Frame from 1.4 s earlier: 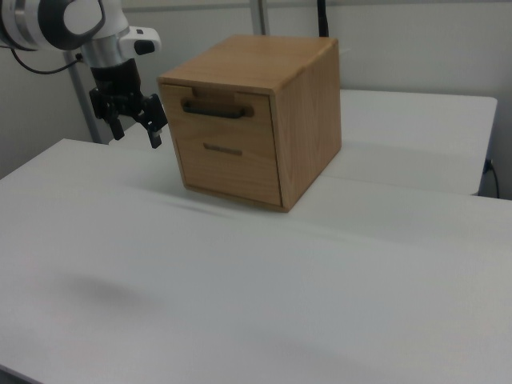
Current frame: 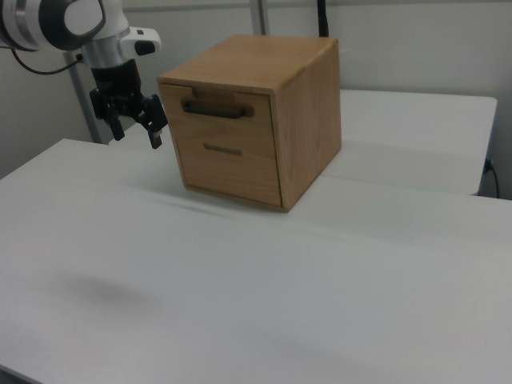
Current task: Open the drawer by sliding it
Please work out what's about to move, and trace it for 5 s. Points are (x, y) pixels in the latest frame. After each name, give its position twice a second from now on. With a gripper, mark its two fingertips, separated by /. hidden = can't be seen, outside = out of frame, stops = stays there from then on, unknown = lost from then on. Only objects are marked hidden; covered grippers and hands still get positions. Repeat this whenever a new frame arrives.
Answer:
wooden drawer with black handle: (219, 114) (219, 114) (219, 114) (219, 114) (219, 114) (219, 114) (219, 114) (217, 117) (212, 123) (206, 130) (200, 136)
gripper: (157, 147)/(123, 140) (157, 147)/(124, 140) (157, 139)/(140, 120) (169, 120)/(167, 100) (193, 124)/(195, 106) (213, 124)/(215, 106) (220, 128)/(222, 110) (221, 120)/(222, 114) (210, 128)/(211, 122) (196, 140)/(197, 135) (182, 151)/(183, 146)

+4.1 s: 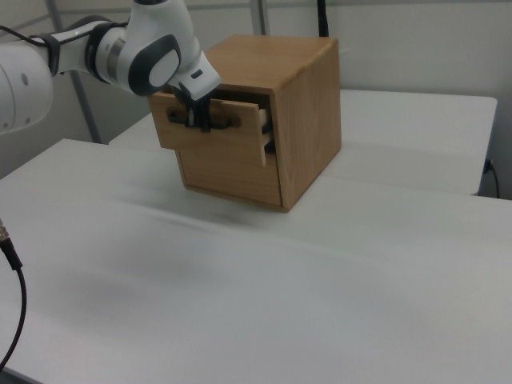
wooden drawer with black handle: (211, 125) (205, 131) (199, 138) (194, 143) (189, 147) stops
gripper: (207, 131)/(208, 125) (192, 143)/(193, 138) (180, 152)/(181, 147) (169, 161)/(171, 155) (164, 167)/(165, 162) (156, 166)/(161, 142) (151, 148)/(148, 121) (160, 145)/(133, 134) (164, 143)/(134, 136) (169, 146)/(140, 139) (168, 146)/(136, 142)

